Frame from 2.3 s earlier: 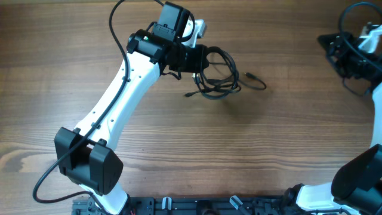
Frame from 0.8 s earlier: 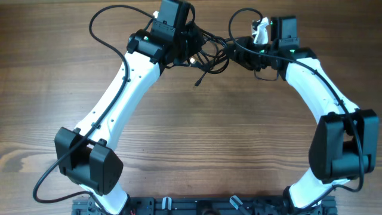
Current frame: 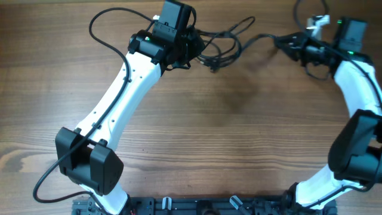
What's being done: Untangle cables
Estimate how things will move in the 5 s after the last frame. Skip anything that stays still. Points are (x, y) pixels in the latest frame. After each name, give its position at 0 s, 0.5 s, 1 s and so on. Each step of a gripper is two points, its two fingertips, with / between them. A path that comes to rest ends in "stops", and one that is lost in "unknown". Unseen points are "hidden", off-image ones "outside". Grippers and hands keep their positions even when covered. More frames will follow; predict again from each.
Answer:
black cable: (222, 48) (207, 60) (214, 57) (218, 59) (218, 62) (217, 62) (215, 63) (203, 68) (216, 68) (224, 66) (217, 66)
black cable: (229, 45) (211, 60) (217, 59) (221, 60) (221, 63) (220, 64) (217, 65) (205, 71) (221, 73) (229, 71) (222, 69)
black cable: (224, 48) (209, 62) (217, 60) (221, 61) (221, 64) (219, 65) (216, 66) (205, 74) (220, 76) (230, 75) (225, 75)
robot's left gripper: (197, 48)/(197, 47) (189, 50)/(189, 49) (196, 41)/(197, 41) (203, 43)/(204, 43) (204, 43)/(204, 43) (204, 43)/(204, 43) (194, 60)/(194, 60) (187, 60)/(187, 60) (212, 55)/(212, 55) (201, 46)/(202, 46) (201, 45)/(201, 45)
robot's right gripper: (279, 40)/(279, 41) (312, 33)/(313, 47) (247, 46)/(255, 57) (229, 55)/(239, 63) (224, 68)/(230, 73) (222, 65)/(223, 66) (261, 46)/(261, 47) (301, 37)/(300, 42) (273, 38)/(276, 51) (240, 41)/(243, 48) (207, 46)/(214, 54)

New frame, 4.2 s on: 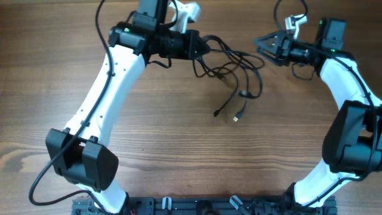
black cable: (228, 67) (221, 66) (214, 65) (209, 65) (208, 69) (208, 73) (193, 73) (181, 77) (174, 81) stops
black cable: (234, 72) (226, 70) (219, 68) (212, 68) (211, 73) (210, 78) (196, 74) (189, 73) (185, 73) stops
black cable: (233, 75) (228, 75) (223, 75) (217, 76) (212, 80) (207, 84) (193, 80) (186, 82) (183, 84) stops
robot's left gripper: (208, 49)/(208, 49) (200, 45)/(200, 45) (204, 46)/(204, 46) (208, 48)/(208, 48) (192, 51)/(192, 51) (183, 61)/(183, 61) (176, 58)/(191, 56) (161, 48)/(191, 42) (133, 59)/(159, 45) (145, 74)/(154, 69) (157, 84)/(168, 82)
robot's right gripper: (254, 41)/(257, 49) (216, 48)/(222, 56) (208, 43)/(215, 51) (209, 42)/(209, 43) (251, 30)/(251, 30) (340, 19)/(340, 19) (344, 11)/(333, 23) (265, 15)/(262, 34) (222, 51)/(237, 64) (230, 56)/(251, 65) (230, 57)/(253, 65)

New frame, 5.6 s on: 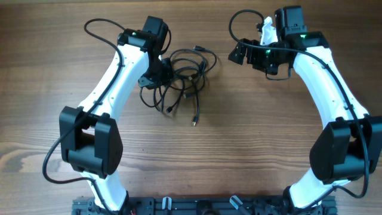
black cable: (174, 81) (174, 79) (172, 72) (170, 64) (169, 75) (178, 64) (183, 65) (189, 57) (235, 44) (272, 33) (274, 33)
black cable: (185, 73) (186, 70) (189, 66) (192, 62) (193, 60) (191, 56) (192, 59) (195, 59) (208, 60) (219, 62) (223, 66)
black cable: (183, 84) (183, 82) (184, 78) (186, 73) (185, 74) (185, 74) (189, 76) (191, 76) (193, 76) stops
robot's left gripper: (160, 86)/(166, 84) (171, 75)/(171, 75) outside (160, 26)/(160, 26) (175, 53)/(175, 53) (182, 31)/(182, 31) (188, 35)/(191, 30) (159, 44)/(183, 23) (142, 47)/(167, 28) stops
robot's right gripper: (230, 57)/(253, 65) (230, 57)/(253, 65) (230, 57)/(253, 65) (230, 57)/(253, 65) (217, 51)/(233, 58) (195, 60)/(202, 57) (186, 52)/(187, 52) (194, 44)/(194, 44) outside (280, 9)/(280, 9) (227, 17)/(227, 17)

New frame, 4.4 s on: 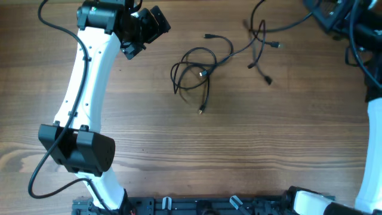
black cable: (272, 33) (274, 33) (275, 33) (273, 35) (267, 37) (298, 6) (284, 33) (284, 23) (291, 30) (294, 36) (300, 24)
black cable: (218, 61) (222, 65) (226, 70) stops
robot's right gripper: outside (226, 18)/(226, 18) outside (293, 1)/(293, 1) (300, 2)/(300, 2) outside outside outside (320, 1)/(319, 2) (320, 2)/(319, 2) outside

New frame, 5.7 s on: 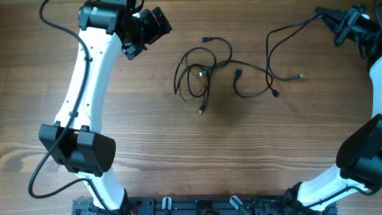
black cable: (284, 54) (308, 6) (292, 57) (313, 16) (350, 25) (363, 37) (369, 50) (369, 57) (366, 61) (363, 65) (362, 67)
robot's right gripper: (316, 9)/(316, 10) outside (316, 13)/(316, 14) outside outside outside outside outside (307, 22)/(324, 37) (272, 60)/(289, 69) (262, 74)/(262, 74)

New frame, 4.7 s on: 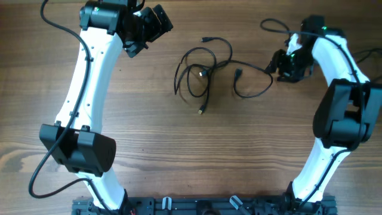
black cable: (228, 72) (222, 67) (236, 21) (269, 25) (349, 44) (375, 96) (369, 109) stops
black cable: (195, 75) (195, 75) (195, 75) (195, 75) (195, 75) (195, 75) (195, 75) (195, 75) (195, 75) (202, 63) (220, 33)
robot's left gripper: (144, 45)/(170, 26) (144, 45)/(170, 26) (144, 45)/(170, 26) (144, 45)/(170, 27) (144, 45)/(170, 27) (144, 46)/(170, 28) (144, 46)/(170, 28) (117, 43)/(141, 22) (90, 56)/(111, 32) (95, 58)/(116, 35) (120, 53)/(144, 34)
robot's right gripper: (264, 74)/(274, 79) (260, 55)/(261, 55) outside outside outside outside outside (248, 20)/(269, 28) (181, 62)/(195, 63) (168, 76)/(168, 76) (188, 39)/(188, 39)

